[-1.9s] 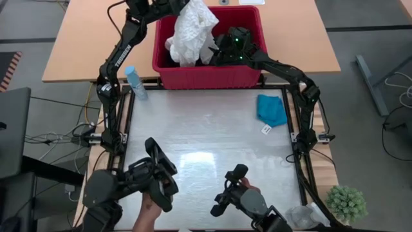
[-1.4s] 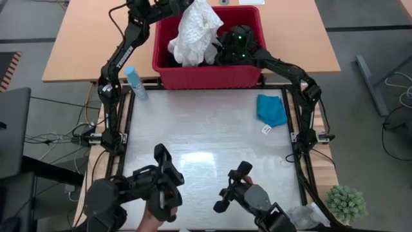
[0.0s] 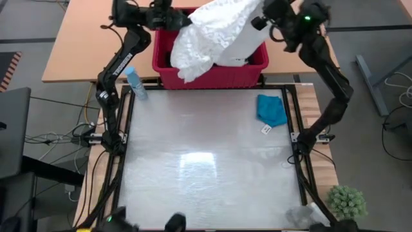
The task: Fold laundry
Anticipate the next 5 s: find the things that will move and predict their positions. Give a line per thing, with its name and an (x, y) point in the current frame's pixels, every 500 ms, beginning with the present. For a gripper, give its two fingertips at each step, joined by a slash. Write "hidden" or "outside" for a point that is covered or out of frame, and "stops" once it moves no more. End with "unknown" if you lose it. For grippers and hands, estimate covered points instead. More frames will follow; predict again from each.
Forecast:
white lace shirt: (218, 35) (221, 54) (224, 73) (224, 87) (220, 93) (220, 97) (224, 96) stops
robot's left gripper: (190, 20)/(190, 20) (173, 33)/(173, 33) (201, 53)/(201, 53) (183, 86)/(183, 86) (180, 98)/(181, 101) (180, 74)/(183, 80) (225, 91)/(229, 96) (230, 105)/(232, 110) (231, 110)/(234, 114) (225, 110)/(226, 111) (211, 100)/(211, 100)
robot's right gripper: outside (255, 6)/(255, 5) (258, 32)/(259, 32) (261, 48)/(261, 48) (255, 59)/(255, 59) (253, 64)/(253, 63) (257, 58)/(258, 57) (256, 59)/(257, 58) (256, 60)/(256, 59) (256, 60)/(257, 60) (261, 57)/(261, 56)

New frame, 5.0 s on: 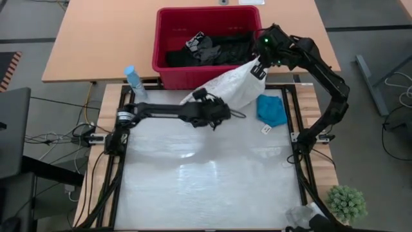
white lace shirt: (226, 94) (224, 95) (224, 96) (225, 96) (225, 96) (225, 96) (225, 96) (225, 96) (225, 95) (218, 90) (210, 78)
robot's left gripper: (211, 100)/(211, 100) (177, 58)/(177, 58) (213, 101)/(213, 101) (226, 129)/(227, 134) (225, 125)/(228, 132) (222, 118)/(226, 125) (222, 120)/(226, 127) (219, 128)/(221, 131) (212, 128)/(212, 129) (176, 91)/(176, 91) (148, 57)/(148, 57)
robot's right gripper: (261, 57)/(261, 56) (263, 55)/(263, 55) (261, 58)/(262, 57) (261, 58)/(262, 57) (260, 58)/(261, 58) (259, 60)/(259, 59) (258, 60)/(259, 59) (258, 60)/(259, 59) (259, 58)/(259, 57) (260, 56)/(260, 56) (254, 47)/(255, 47)

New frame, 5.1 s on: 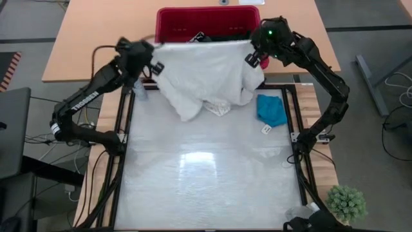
white lace shirt: (208, 75) (199, 74) (200, 113) (207, 144) (206, 153) (205, 162) stops
robot's left gripper: (146, 46)/(146, 46) (139, 39)/(139, 39) (152, 122)/(152, 122) (149, 164)/(149, 164) (154, 182)/(154, 182) (145, 191)/(144, 196) (166, 161)/(167, 167) (171, 151)/(173, 155) (172, 147)/(175, 151) stops
robot's right gripper: (255, 39)/(256, 39) (252, 45)/(252, 45) (246, 127)/(246, 127) (249, 161)/(249, 160) (242, 184)/(242, 183) (258, 207)/(259, 201) (249, 160)/(255, 156) (242, 153)/(248, 150) (239, 148)/(245, 145) (241, 149)/(246, 146) (245, 149)/(245, 149)

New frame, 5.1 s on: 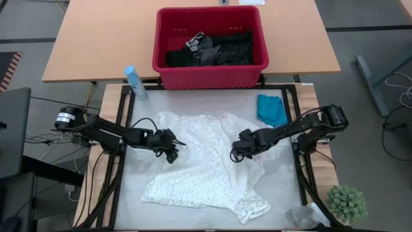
white lace shirt: (206, 165) (206, 165) (205, 166) (204, 165) (201, 162) (201, 162) (201, 162) (201, 161) (202, 156) stops
robot's left gripper: (173, 147)/(176, 151) (170, 145)/(174, 149) (166, 144)/(170, 148) (161, 141)/(166, 144) (158, 140)/(163, 143) (158, 140)/(163, 143) (158, 140)/(163, 143) (158, 140)/(163, 143) (158, 141)/(163, 143) (157, 143)/(162, 145) (170, 136)/(173, 139)
robot's right gripper: (247, 150)/(247, 150) (257, 155)/(257, 155) (263, 159)/(264, 158) (263, 157)/(268, 155) (262, 133)/(270, 129) (236, 117)/(243, 112) (230, 124)/(234, 120) (231, 113)/(232, 112) (252, 96)/(252, 95) (253, 105)/(260, 101) (230, 158)/(232, 149)

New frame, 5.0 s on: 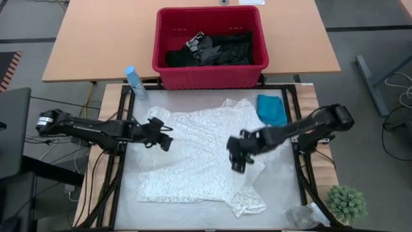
white lace shirt: (202, 157) (202, 157) (202, 157) (202, 157) (202, 157) (202, 157) (202, 157) (202, 157) (204, 159) (207, 165) (210, 170)
robot's left gripper: (170, 136)/(173, 139) (171, 143)/(174, 147) (173, 148)/(177, 152) (174, 148)/(177, 152) (174, 147)/(177, 151) (174, 147)/(177, 151) (174, 145)/(177, 149) (173, 145)/(177, 149) (173, 145)/(177, 149) (173, 143)/(177, 147) (177, 142)/(181, 145)
robot's right gripper: (230, 158)/(232, 149) (222, 187)/(222, 178) (214, 205)/(212, 196) (215, 209)/(213, 200) (215, 201)/(214, 195) (212, 196)/(212, 190) (210, 194)/(209, 188) (212, 193)/(212, 189) (212, 194)/(212, 194) (228, 213)/(228, 213) (234, 219)/(233, 217)

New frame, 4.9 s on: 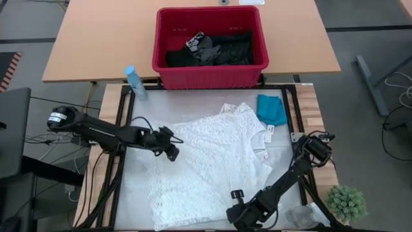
robot's left gripper: (175, 146)/(179, 149) (166, 135)/(171, 139) (162, 140)/(166, 145) (166, 143)/(169, 148) (165, 144)/(168, 149) (165, 143)/(168, 148) (167, 136)/(172, 140) (175, 140)/(179, 144) (182, 149)/(186, 153) (181, 151)/(185, 154) (176, 152)/(180, 156)
robot's right gripper: (234, 219)/(233, 217) (230, 215)/(229, 213) (232, 215)/(231, 213) (226, 211)/(226, 209) (239, 213)/(238, 211) (228, 224)/(228, 222) (212, 165)/(213, 162) (225, 107)/(227, 104) (227, 110)/(231, 104) (228, 113)/(231, 109) (225, 103)/(225, 102)

